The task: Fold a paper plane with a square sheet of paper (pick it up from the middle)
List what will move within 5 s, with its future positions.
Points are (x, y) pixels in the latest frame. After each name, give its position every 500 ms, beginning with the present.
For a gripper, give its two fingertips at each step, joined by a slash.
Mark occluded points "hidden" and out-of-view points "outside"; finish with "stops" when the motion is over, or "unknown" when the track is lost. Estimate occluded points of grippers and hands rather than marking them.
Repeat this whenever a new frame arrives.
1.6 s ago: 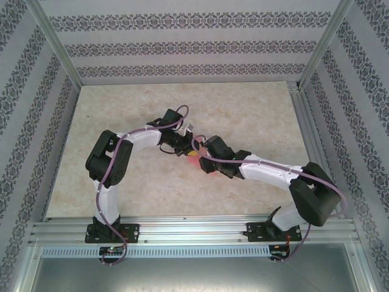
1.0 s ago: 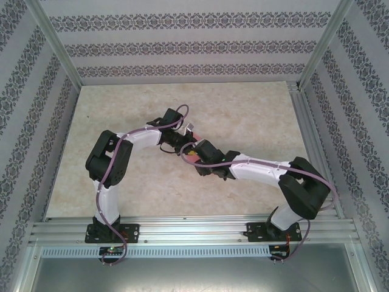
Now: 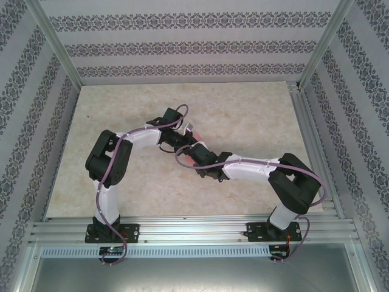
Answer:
pink folded paper: (199, 155) (199, 155) (199, 155) (199, 155) (199, 154) (198, 153) (198, 153) (194, 154) stops
robot's left gripper: (199, 152)/(200, 151) (198, 152)/(199, 151) (198, 152)/(198, 151) (197, 152)/(198, 152) (197, 151)/(198, 150) (197, 151)/(198, 151) (197, 151)/(198, 151) (190, 151)/(195, 148) (185, 147)/(192, 142) (185, 151)/(186, 151) (186, 157)/(187, 157)
robot's right gripper: (202, 165)/(205, 163) (201, 167)/(206, 165) (203, 168)/(204, 167) (202, 164)/(208, 162) (201, 166)/(208, 162) (202, 165)/(204, 164) (203, 165)/(205, 164) (198, 166)/(198, 166) (194, 167)/(194, 167) (193, 165)/(193, 166) (194, 162)/(194, 162)

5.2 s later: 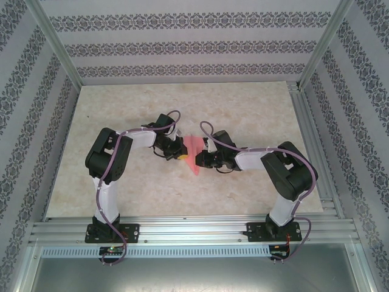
robot's right gripper: (195, 162)/(195, 162) (197, 162)/(198, 162) (192, 164)/(199, 163) (191, 169)/(199, 167) (193, 169)/(198, 167) (195, 168)/(196, 168) (194, 168)/(194, 168) (193, 166)/(194, 166) (194, 166)/(194, 166) stops

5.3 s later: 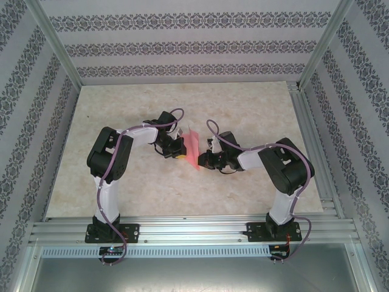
robot's left gripper: (185, 157)/(185, 156) (184, 156)/(187, 155) (194, 143)/(196, 142) (197, 150)/(199, 148) stops

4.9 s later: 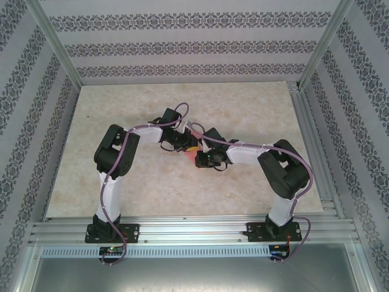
pink folded paper: (193, 148) (194, 147) (195, 147) (195, 147) (196, 148) (196, 147) (196, 147) (198, 146) (199, 146) stops
robot's right gripper: (197, 164)/(198, 164) (195, 164)/(197, 164) (203, 156)/(206, 157) (204, 156)/(204, 157) (202, 153)/(202, 153) (200, 154)/(203, 156) (198, 154)/(201, 156) (199, 155)/(199, 155) (200, 156)/(200, 156) stops

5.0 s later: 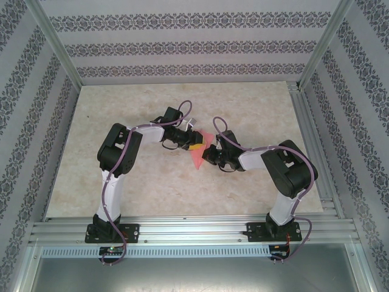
robot's left gripper: (200, 147)/(204, 144) (201, 147)/(205, 144) (201, 147)/(204, 145) (201, 147)/(204, 145) (201, 147)/(204, 146) (201, 148)/(204, 146) (201, 148)/(204, 146) (201, 148)/(203, 146) (201, 148)/(204, 146) (202, 146)/(205, 144) (206, 141)/(210, 139)
robot's right gripper: (202, 157)/(202, 157) (203, 157)/(203, 157) (199, 156)/(199, 156) (197, 162)/(197, 162) (197, 161)/(197, 161) (195, 165)/(195, 165) (195, 164)/(195, 164) (195, 165)/(195, 165) (195, 159)/(195, 159) (196, 163)/(196, 163) (196, 163)/(196, 163)

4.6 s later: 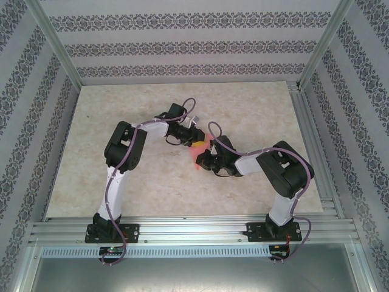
pink folded paper: (200, 148) (202, 147) (204, 147) (205, 147) (206, 147) (206, 147) (206, 147) (205, 147) (205, 148) (208, 146) (205, 144)
robot's left gripper: (203, 144)/(206, 142) (207, 141)/(210, 138) (212, 133)/(215, 129) (216, 120)/(220, 115) (184, 103)/(190, 99) (174, 140)/(179, 136) stops
robot's right gripper: (196, 163)/(196, 163) (197, 162)/(197, 162) (199, 161)/(199, 162) (201, 163)/(201, 163) (213, 137)/(218, 138) (197, 151)/(203, 151) (201, 155)/(210, 155) (200, 157)/(209, 156) (205, 157)/(210, 156) (211, 155)/(213, 154) (214, 151)/(214, 151)

